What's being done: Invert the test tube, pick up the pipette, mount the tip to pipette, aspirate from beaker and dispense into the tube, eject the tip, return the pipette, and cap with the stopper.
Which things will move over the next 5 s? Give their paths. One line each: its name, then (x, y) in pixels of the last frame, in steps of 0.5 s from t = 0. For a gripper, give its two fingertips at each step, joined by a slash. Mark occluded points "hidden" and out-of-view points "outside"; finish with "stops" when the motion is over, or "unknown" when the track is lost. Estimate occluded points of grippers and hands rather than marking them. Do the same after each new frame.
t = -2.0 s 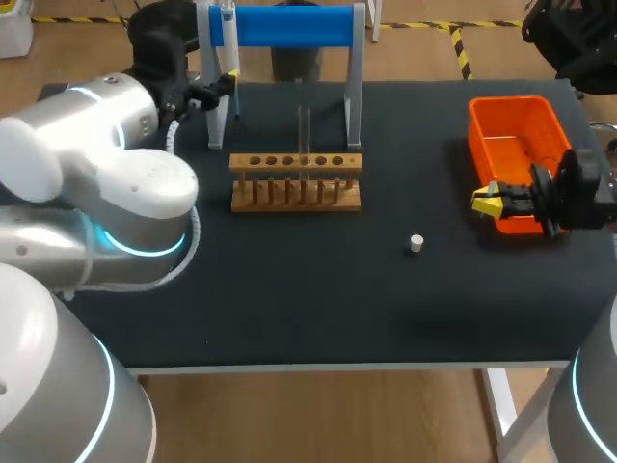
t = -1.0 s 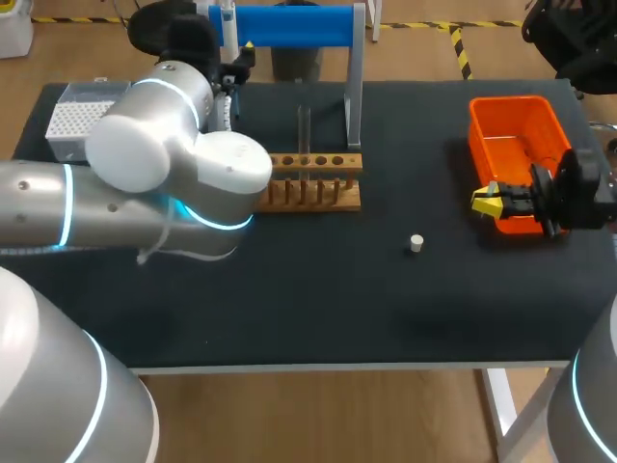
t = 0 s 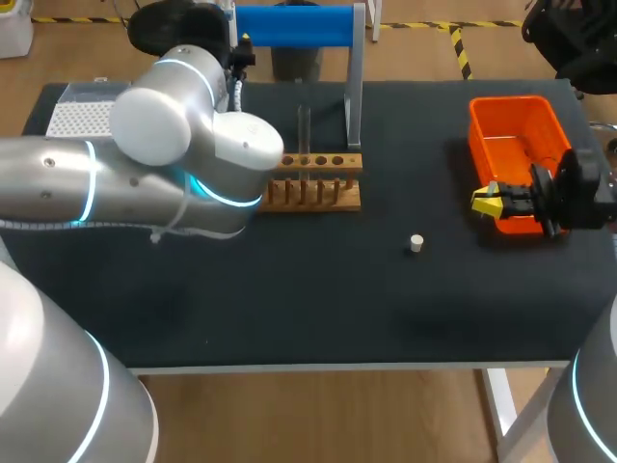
white and blue pipette: (230, 50) (230, 50) (230, 50) (230, 50) (230, 50) (230, 50) (230, 50) (230, 49) (230, 41) (232, 38) (236, 40)
robot's left gripper: (212, 34)/(242, 37) (213, 32)/(243, 35) (216, 27)/(241, 30) (219, 26)/(239, 28) (218, 25)/(238, 26) (218, 24)/(238, 26) (219, 25)/(239, 26) (223, 25)/(235, 25) (220, 12)/(233, 12) (222, 5)/(235, 6) (228, 3)/(241, 5)

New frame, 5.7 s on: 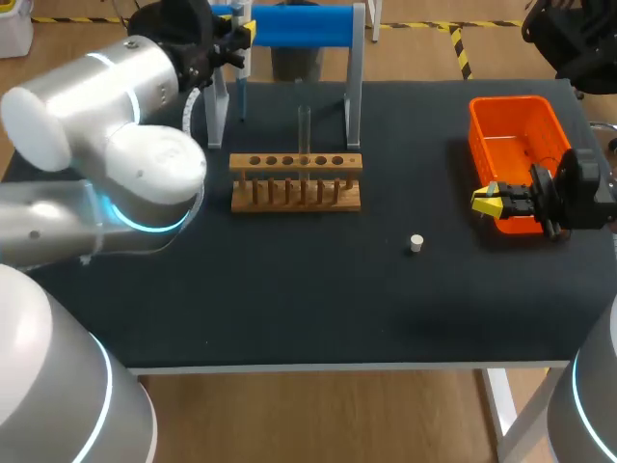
white and blue pipette: (242, 42) (252, 43) (262, 44) (277, 47) (311, 58) (342, 62) (351, 66) stops
robot's left gripper: (240, 18)/(252, 23) (231, 28)/(242, 34) (245, 14)/(254, 23) (286, 18)/(289, 29) (328, 33)/(326, 45) (362, 35)/(360, 47) (369, 37)/(367, 49) stops

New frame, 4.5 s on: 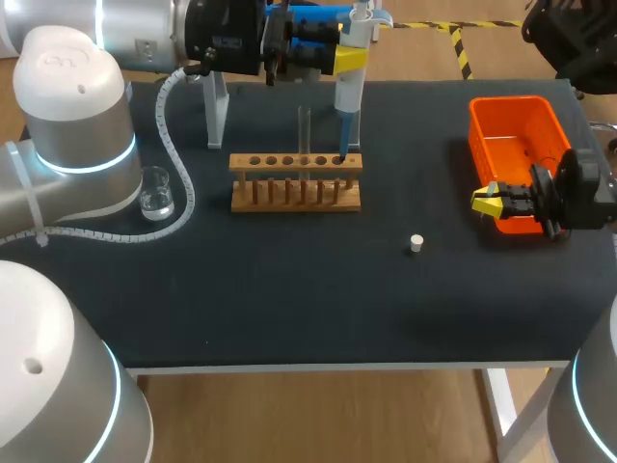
translucent blue pipette tip: (488, 198) (488, 198) (488, 198) (488, 198) (488, 198) (488, 198) (483, 198) (458, 199) (420, 194) (388, 191) (364, 191)
robot's right gripper: (470, 202)/(469, 199) (470, 202)/(469, 199) (470, 202)/(469, 199) (470, 202)/(469, 199) (470, 202)/(469, 199) (470, 202)/(469, 199) (470, 202)/(469, 199) (441, 206)/(440, 203) (403, 201)/(403, 198) (370, 196)/(369, 193) (347, 198)/(346, 195)

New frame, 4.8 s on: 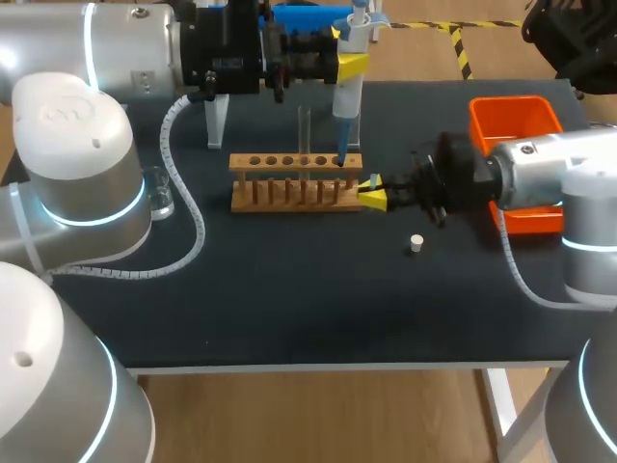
translucent blue pipette tip: (372, 191) (353, 191) (344, 191) (341, 189) (339, 187) (339, 185) (339, 184) (339, 184) stops
robot's right gripper: (355, 197)/(354, 194) (336, 197)/(335, 195) (327, 197)/(326, 195) (324, 196)/(323, 193) (323, 193)/(322, 191) (322, 192)/(321, 190) (321, 191)/(321, 188) (322, 190)/(321, 188) (322, 189)/(321, 186) stops

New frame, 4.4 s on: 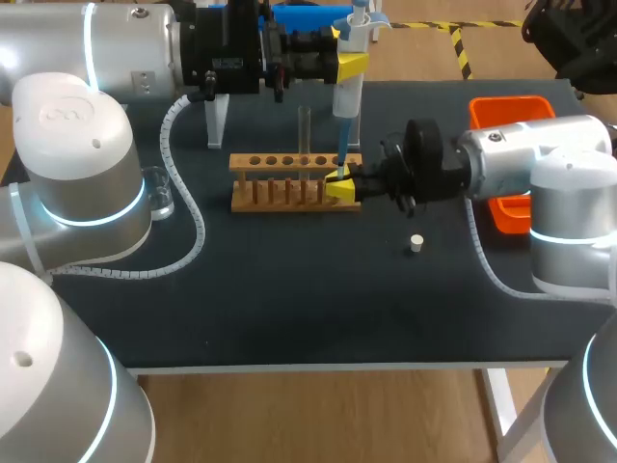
white and blue pipette: (350, 73) (350, 73) (350, 72) (350, 70) (351, 66) (351, 66) (350, 71) (350, 72) (350, 72) (297, 72) (217, 78)
translucent blue pipette tip: (339, 181) (339, 180) (338, 178) (337, 176) (337, 171) (336, 171) (336, 176) (336, 177) (335, 177) (283, 170) (215, 169)
robot's left gripper: (365, 44)/(368, 56) (365, 43)/(368, 55) (364, 43)/(368, 55) (364, 43)/(368, 55) (365, 38)/(368, 50) (365, 44)/(368, 56) (365, 44)/(368, 56) (365, 44)/(368, 56) (365, 44)/(368, 56) (314, 42)/(320, 54) (223, 50)/(231, 62)
robot's right gripper: (322, 188)/(321, 185) (321, 186)/(320, 183) (320, 183)/(320, 180) (320, 182)/(319, 179) (318, 173)/(317, 170) (321, 182)/(317, 166) (355, 211)/(343, 169) (385, 221)/(372, 178) stops

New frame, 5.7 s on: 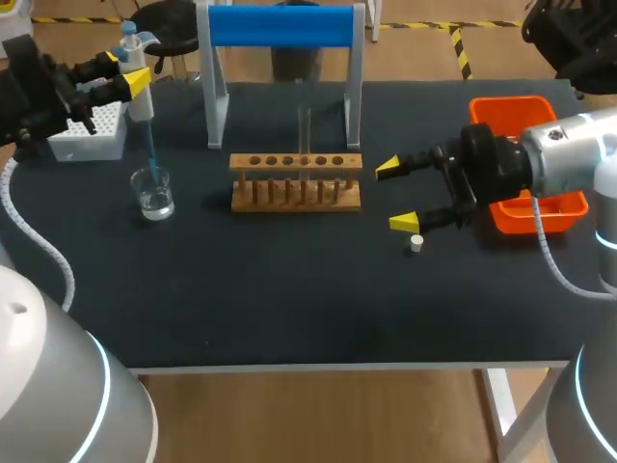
white and blue pipette: (138, 85) (131, 80) (127, 76) stops
translucent blue pipette tip: (154, 172) (150, 165) (147, 161) stops
robot's left gripper: (140, 59)/(148, 69) (133, 55)/(141, 64) (126, 51)/(134, 60) stops
robot's right gripper: (386, 222)/(373, 179) (386, 222)/(373, 179) (386, 222)/(373, 179) (385, 222)/(373, 179) (385, 222)/(373, 179) (370, 227)/(358, 183) (303, 236)/(299, 191) (249, 233)/(257, 189) (219, 233)/(234, 190) (204, 231)/(225, 191) (202, 233)/(225, 193)

